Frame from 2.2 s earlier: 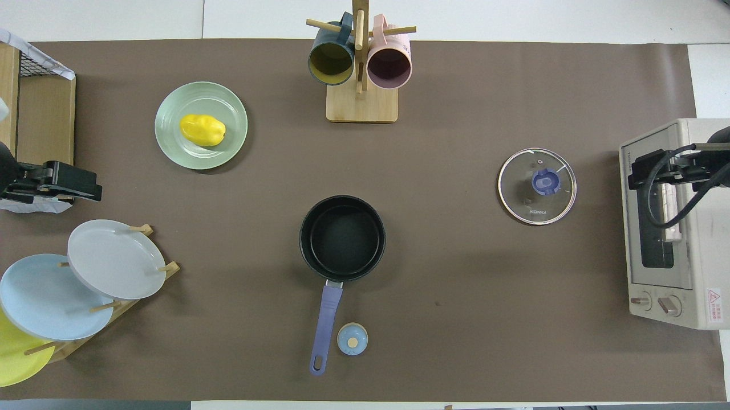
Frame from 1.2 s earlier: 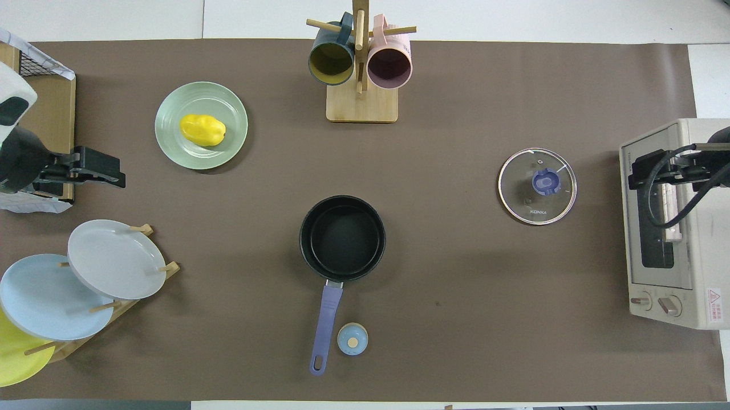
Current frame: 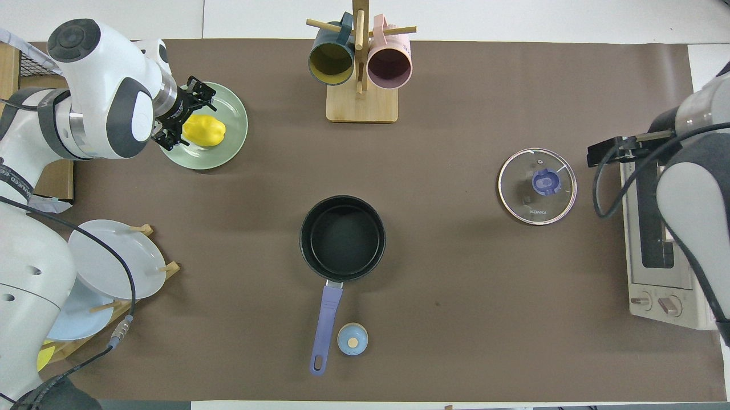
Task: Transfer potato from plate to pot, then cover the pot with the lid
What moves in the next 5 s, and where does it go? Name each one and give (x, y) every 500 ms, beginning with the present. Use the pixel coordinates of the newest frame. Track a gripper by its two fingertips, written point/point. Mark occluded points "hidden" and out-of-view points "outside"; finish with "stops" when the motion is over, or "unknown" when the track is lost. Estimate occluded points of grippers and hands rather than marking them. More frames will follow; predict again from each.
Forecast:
yellow potato: (203, 130) (203, 132) (200, 129) (254, 150) (341, 223) (344, 245) (343, 246) (342, 246) (347, 239) stops
glass lid with blue knob: (537, 187) (537, 187) (537, 187) (537, 187) (537, 187) (539, 187) (539, 179) (524, 173) (512, 174) (484, 182) (411, 203)
robot's left gripper: (210, 108)/(185, 140) (211, 117)/(190, 144) (207, 114)/(188, 137) (264, 133)/(237, 157) (349, 203)/(323, 222) (354, 231)/(327, 247) (351, 229)/(324, 243) (355, 233)/(327, 244) (361, 232)/(322, 246) (317, 204)/(273, 218) (177, 168)/(125, 178)
robot's right gripper: (645, 155)/(591, 160) (573, 159)/(530, 166) (566, 171)/(526, 177) (562, 176)/(523, 183) (561, 178)/(524, 186) (555, 180)/(529, 186) (553, 170)/(528, 177) (539, 166)/(511, 173) (525, 169)/(498, 173) (497, 177)/(469, 180) (431, 192)/(402, 192)

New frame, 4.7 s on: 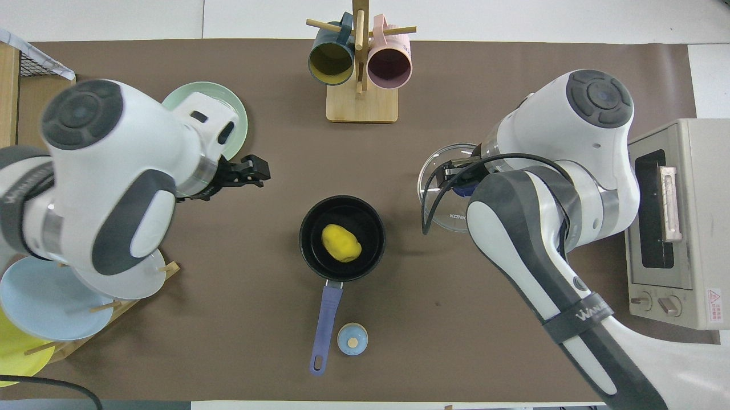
glass lid with blue knob: (463, 188) (372, 214) (341, 237) stops
robot's left gripper: (258, 180)/(210, 193) (139, 176)/(84, 182) (123, 190)/(67, 194) (108, 186)/(49, 190) (116, 189)/(57, 193) stops
robot's right gripper: (474, 183)/(446, 185) (385, 211)/(354, 210) (351, 238)/(322, 238) (355, 236)/(326, 236) (356, 236)/(328, 236) (353, 236)/(325, 234) (352, 236)/(324, 234) (352, 236)/(323, 234) (367, 228)/(323, 223) (459, 168)/(409, 166) (633, 156)/(573, 159)

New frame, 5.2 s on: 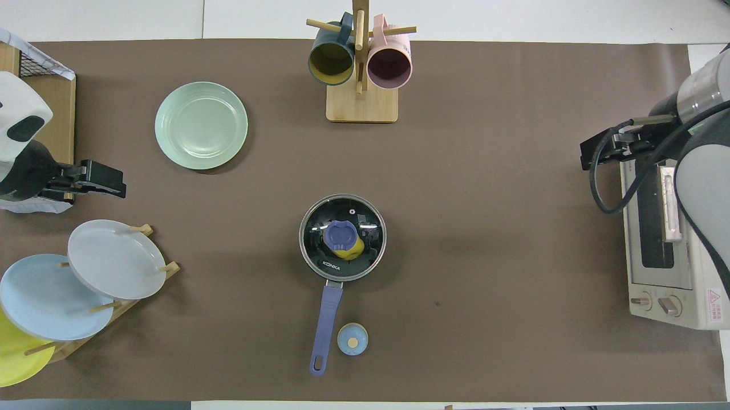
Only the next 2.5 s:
robot's right gripper: (654, 160)/(594, 165) (669, 181)/(609, 184) (671, 192)/(612, 193) (693, 193)/(634, 191) (700, 206)/(639, 204) (702, 199)/(641, 197)

